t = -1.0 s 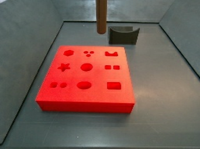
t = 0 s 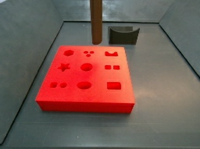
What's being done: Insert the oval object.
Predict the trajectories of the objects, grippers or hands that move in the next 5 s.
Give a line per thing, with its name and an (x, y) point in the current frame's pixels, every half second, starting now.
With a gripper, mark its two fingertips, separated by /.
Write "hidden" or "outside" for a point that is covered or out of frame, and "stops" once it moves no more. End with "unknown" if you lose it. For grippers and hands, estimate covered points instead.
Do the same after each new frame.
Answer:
brown oval peg: (96, 19) (97, 18) (98, 16) (99, 16) (100, 22) (95, 27) (91, 32) (86, 37) (84, 43) (81, 50) (79, 55)
gripper: outside outside outside outside (94, 1)/outside (102, 12)/(104, 5) (90, 14)/(94, 7) (80, 28)/(85, 19) (75, 36)/(81, 27) (72, 44)/(78, 34) (73, 48)/(78, 38)

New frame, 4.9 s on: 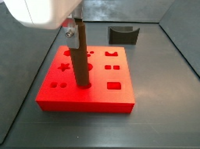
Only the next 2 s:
brown oval peg: (80, 54) (78, 57) (82, 58) (79, 59) (77, 65)
red block with shaped holes: (87, 80) (87, 80) (87, 80) (86, 80) (83, 81)
gripper: (73, 47)/(78, 37) (71, 50)/(76, 40) (77, 51)/(80, 41) (74, 52)/(78, 42) (69, 59)/(73, 49)

